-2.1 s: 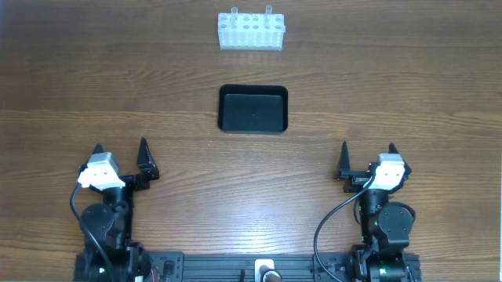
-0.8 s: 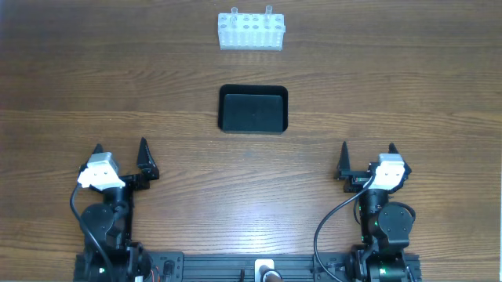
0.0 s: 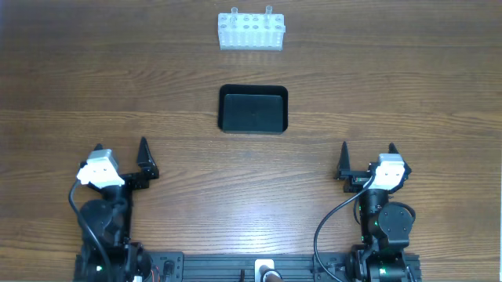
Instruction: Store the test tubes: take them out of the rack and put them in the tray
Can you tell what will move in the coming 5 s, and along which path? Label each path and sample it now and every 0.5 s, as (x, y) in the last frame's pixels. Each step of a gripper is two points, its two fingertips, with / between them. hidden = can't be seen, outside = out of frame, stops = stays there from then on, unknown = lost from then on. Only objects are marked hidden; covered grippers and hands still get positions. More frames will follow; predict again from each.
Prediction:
left gripper: (99, 143)/(144, 137) (98, 66)/(151, 60) (158, 7)/(204, 5) (200, 0)/(236, 0) (213, 0)/(249, 0) (221, 10)/(255, 9) (223, 14)/(251, 13) (231, 17)/(240, 17) (232, 18)/(238, 18) (231, 17)/(238, 17) (226, 9)/(232, 9)

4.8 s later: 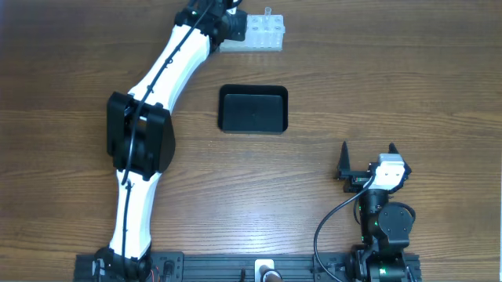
clear test tube: (233, 31) hidden (225, 102) (229, 106) (233, 112) (232, 114) (230, 114) stops
left gripper: (230, 16)/(236, 16) (221, 11)/(228, 11) (221, 64)/(228, 64) (225, 91)/(232, 90) (229, 98)/(236, 97) (226, 79)/(239, 78) (221, 42)/(242, 42) (215, 6)/(245, 6) (214, 7)/(243, 7) (220, 4)/(249, 4) (224, 6)/(247, 6)

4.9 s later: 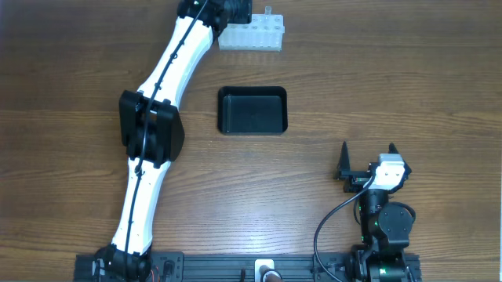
clear test tube: (235, 21) (235, 21) (235, 21) (233, 43) (232, 66) (231, 88) (234, 101) (236, 112) stops
left gripper: (222, 5)/(249, 5) (231, 9)/(238, 9) (231, 9)/(238, 9) (230, 29)/(237, 29) (229, 50)/(236, 50) (227, 70)/(235, 70) (230, 83)/(237, 83) (232, 94)/(239, 94) (232, 96)/(243, 96) (228, 84)/(246, 84) (212, 53)/(236, 52)

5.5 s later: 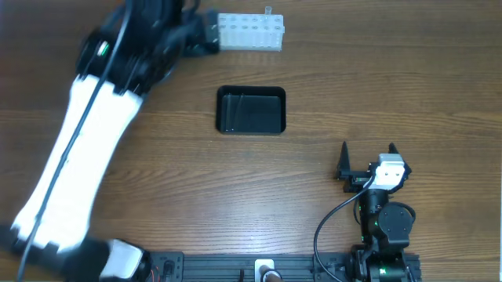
left gripper: (179, 14)/(213, 11) (122, 62)/(162, 57) (64, 110)/(111, 103) (80, 127)/(124, 119) (95, 144)/(137, 134) (99, 143)/(145, 137) stops
right gripper: (344, 141)/(391, 143) (344, 141)/(391, 143) (344, 141)/(391, 143) (344, 141)/(391, 143) (344, 141)/(391, 143) (344, 141)/(391, 143) (344, 141)/(391, 143) (343, 141)/(390, 143) (366, 116)/(418, 117) (385, 70)/(444, 70) (319, 19)/(377, 17)

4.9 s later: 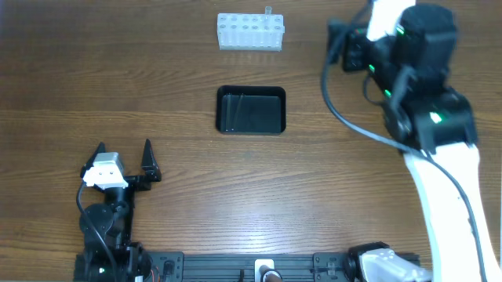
right gripper: (333, 21)/(392, 20) (264, 10)/(315, 6) (253, 24)/(303, 20) (253, 20)/(301, 20) (258, 12)/(306, 10) (254, 5)/(300, 3) (244, 7)/(286, 4) (248, 14)/(284, 13) (257, 18)/(278, 17) (262, 19)/(272, 18) (264, 18)/(271, 17)

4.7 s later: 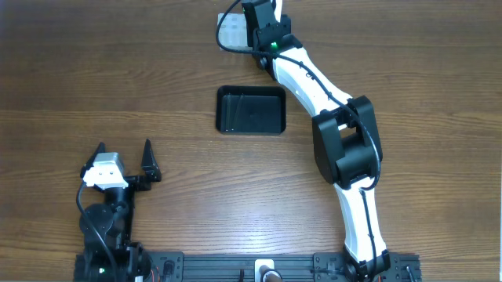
clear test tube: hidden hidden hidden hidden hidden hidden (273, 93) (271, 101) (270, 110) (269, 112) (268, 114)
right gripper: (264, 19)/(271, 18) (264, 18)/(271, 17) (264, 16)/(271, 16) (266, 24)/(273, 23) (269, 43)/(276, 43) (272, 63)/(279, 64) (273, 78)/(280, 79) (271, 86)/(278, 88) (269, 95)/(276, 96) (268, 97)/(275, 98) (266, 97)/(274, 99)

